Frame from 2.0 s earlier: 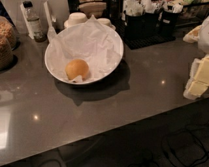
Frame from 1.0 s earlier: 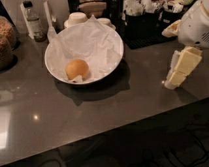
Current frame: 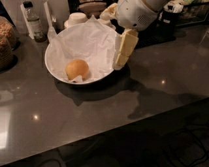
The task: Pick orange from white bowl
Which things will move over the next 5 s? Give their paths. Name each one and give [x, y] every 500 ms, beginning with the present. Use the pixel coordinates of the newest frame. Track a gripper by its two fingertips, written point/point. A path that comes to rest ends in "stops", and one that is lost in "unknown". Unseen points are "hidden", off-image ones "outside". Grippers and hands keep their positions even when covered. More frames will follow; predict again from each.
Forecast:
robot gripper: [116, 68]/[101, 17] [104, 68]/[84, 17] [93, 69]/[67, 18] [85, 62]/[68, 30] [77, 51]/[73, 44] [79, 55]/[73, 45] [88, 70]/[71, 37] [90, 70]/[70, 34] [90, 72]/[73, 41] [90, 73]/[74, 47] [88, 73]/[72, 46]

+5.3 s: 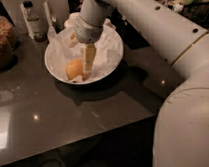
orange: [77, 70] [77, 70] [77, 70] [77, 70] [77, 70] [78, 70] [72, 68] [82, 63] [86, 63] stops
robot gripper: [87, 72]/[70, 46] [82, 70]/[63, 44] [80, 75]/[61, 50] [81, 79]/[65, 57] [79, 80]/[68, 62] [81, 80]/[69, 62] [78, 78]/[65, 58] [70, 52]/[65, 43] [74, 34]/[72, 29] [74, 35]/[72, 30] [79, 43]/[77, 39]

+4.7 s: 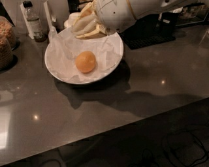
robot gripper: [74, 36]/[72, 31] [84, 51]/[79, 36] [99, 76]/[85, 26] [100, 75]/[88, 22] [97, 71]/[86, 25] [94, 67]/[83, 31] [92, 67]/[84, 35] [92, 71]/[87, 44] [90, 71]/[86, 47] [88, 71]/[85, 50] [86, 68]/[84, 45]

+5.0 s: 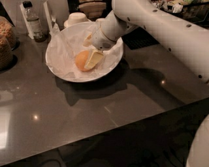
orange: [86, 61] [85, 61] [85, 61] [85, 61] [85, 61] [84, 60] [84, 60] [88, 59] [91, 54] [81, 58] [83, 60]
robot gripper: [86, 68]/[84, 45] [86, 66]/[82, 41] [85, 68]/[81, 43] [83, 71]/[80, 48] [82, 71]/[78, 51] [81, 71]/[78, 52] [82, 71]/[78, 52] [85, 70]/[82, 49] [89, 65]/[86, 43] [88, 38]/[86, 34] [89, 33]/[87, 29]

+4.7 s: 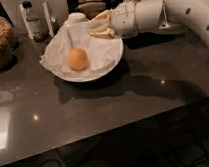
orange: [77, 59] [85, 60] [93, 61] stops
robot gripper: [89, 34]/[87, 29] [89, 33]/[87, 29] [88, 33]/[86, 29] [101, 45]/[92, 29] [113, 58]/[98, 29] [113, 59]/[98, 28] [111, 57]/[96, 24] [107, 55]/[94, 23] [95, 55]/[84, 31] [85, 61]/[71, 33] [82, 67]/[72, 38]

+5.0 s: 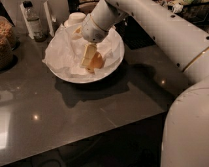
robot gripper: [82, 67]/[72, 38] [88, 68]/[84, 39] [89, 69]/[87, 40] [87, 69]/[84, 40] [83, 69]/[80, 42] [85, 73]/[82, 47] [87, 75]/[85, 50] [87, 74]/[87, 49] [88, 71]/[89, 46] [89, 71]/[90, 46] [88, 72]/[89, 48]

